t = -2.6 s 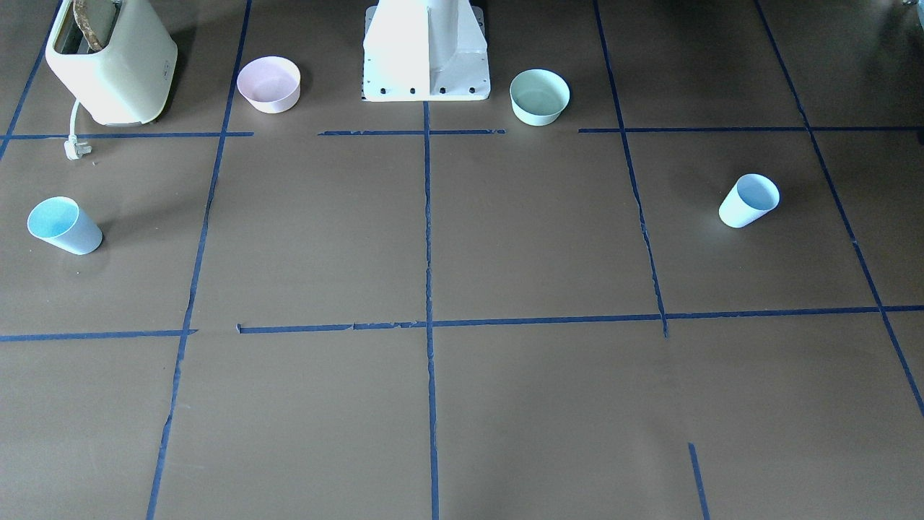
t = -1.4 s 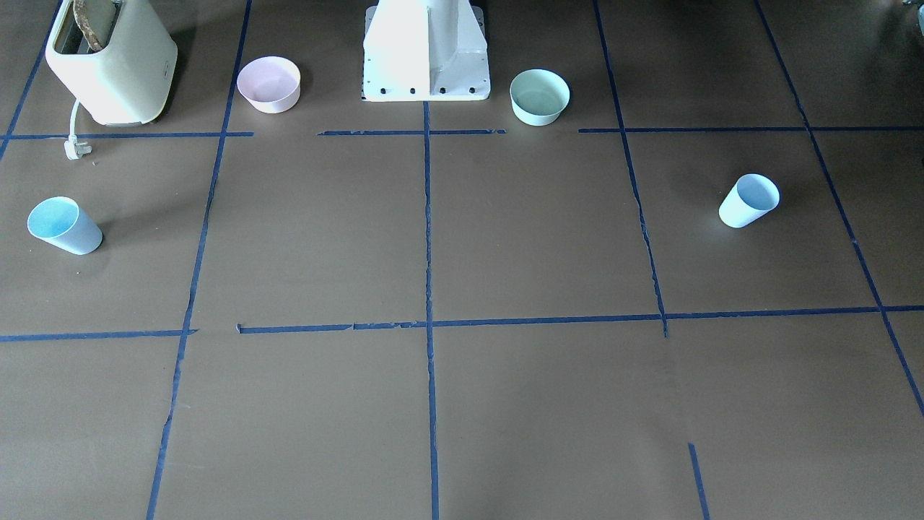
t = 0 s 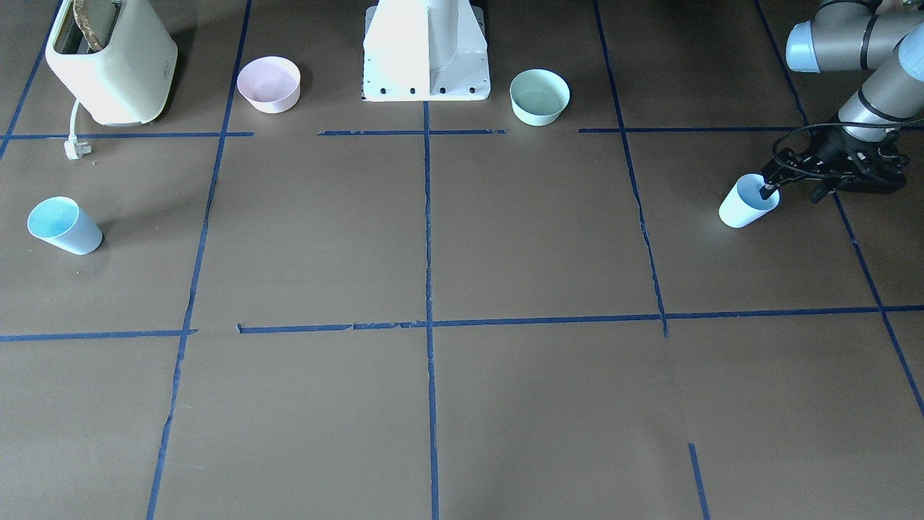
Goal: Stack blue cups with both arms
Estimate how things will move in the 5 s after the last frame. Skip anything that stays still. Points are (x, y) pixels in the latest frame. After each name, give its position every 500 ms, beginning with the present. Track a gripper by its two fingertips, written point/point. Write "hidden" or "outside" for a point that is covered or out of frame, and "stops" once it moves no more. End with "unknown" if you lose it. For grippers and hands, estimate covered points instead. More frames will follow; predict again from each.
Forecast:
pale blue cup: (748, 201) (748, 201) (742, 202) (665, 212) (587, 223) (511, 233) (481, 232) (451, 231) (422, 230) stops
right gripper: (764, 195)/(814, 199) (761, 200)/(794, 202) (752, 204)/(770, 205) (677, 215)/(691, 216) (601, 226)/(613, 227) (527, 237)/(538, 238) (492, 232)/(518, 236) (456, 228)/(498, 233) (424, 224)/(480, 231) (600, 211)/(642, 217) (775, 197)/(804, 204)

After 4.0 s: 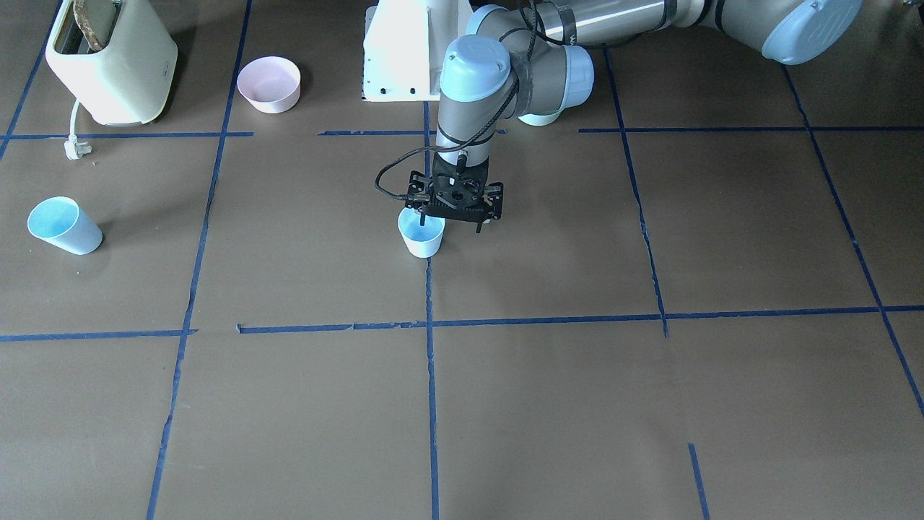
blue cup: (65, 225) (65, 225) (65, 225) (65, 225) (65, 225) (65, 225) (65, 225) (65, 225) (95, 238) (131, 252) (204, 253)
left gripper: outside outside outside outside outside (20, 209)/(0, 216) (45, 218)/(1, 225) (59, 227)/(16, 235) (88, 242)/(56, 249) (120, 259)/(101, 263) (189, 259)/(180, 261)
right gripper: (422, 224)/(478, 231) (597, 211)/(640, 217) (773, 198)/(802, 204) (905, 188)/(923, 194) outside outside outside outside outside outside outside

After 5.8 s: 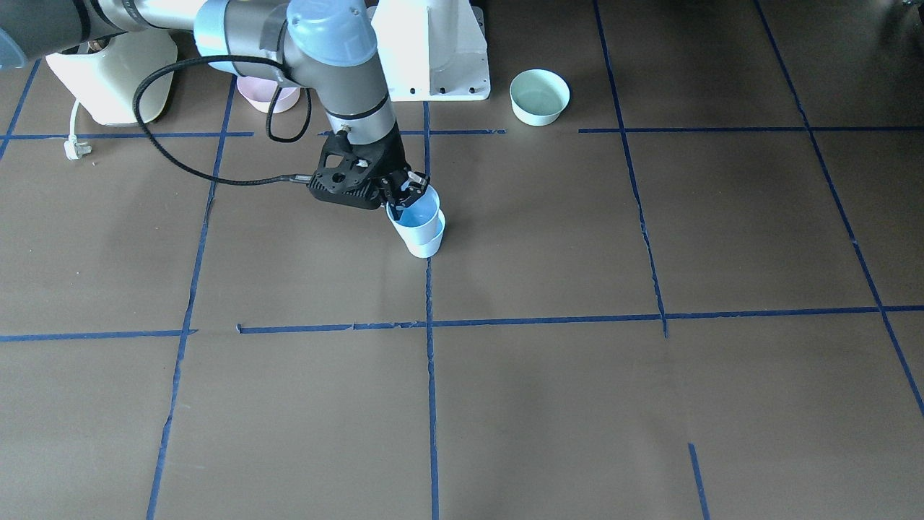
left gripper: (401, 211)/(394, 217) (406, 212)/(387, 215) (410, 214)/(380, 212) (413, 215)/(375, 211) outside outside outside outside outside outside outside

